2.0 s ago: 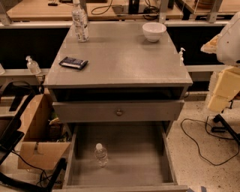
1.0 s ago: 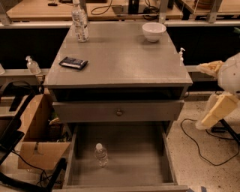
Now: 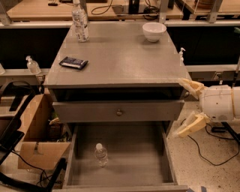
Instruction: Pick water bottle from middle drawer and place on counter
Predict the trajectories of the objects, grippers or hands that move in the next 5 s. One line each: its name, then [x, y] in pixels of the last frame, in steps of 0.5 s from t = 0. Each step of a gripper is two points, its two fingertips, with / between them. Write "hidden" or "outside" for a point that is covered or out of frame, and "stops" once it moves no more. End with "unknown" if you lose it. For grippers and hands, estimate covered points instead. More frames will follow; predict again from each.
white gripper with yellow fingers: [179, 80]/[174, 135] [167, 96]/[159, 147] [150, 118]/[138, 164] [140, 124]/[129, 167] [135, 126]/[124, 167] [129, 129]/[119, 167] [122, 132]/[112, 167] [115, 132]/[105, 168] [107, 132]/[99, 168] [97, 140]/[92, 160] [95, 142]/[91, 155]

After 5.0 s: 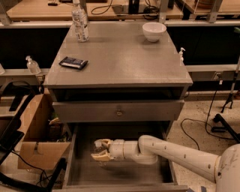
clear water bottle with red-striped label: [101, 154] [113, 135] [126, 117] [135, 92] [143, 68] [137, 53] [132, 48] [134, 49] stops
white gripper with yellow fingers: [95, 142]/[91, 155] [109, 122]/[105, 134] [122, 102]/[118, 114] [130, 76]/[127, 88] [140, 49]/[135, 62] [132, 37]/[127, 46] [126, 33]/[120, 41] [129, 34]/[124, 42] [130, 33]/[124, 42] [130, 33]/[124, 43] [131, 31]/[122, 46]

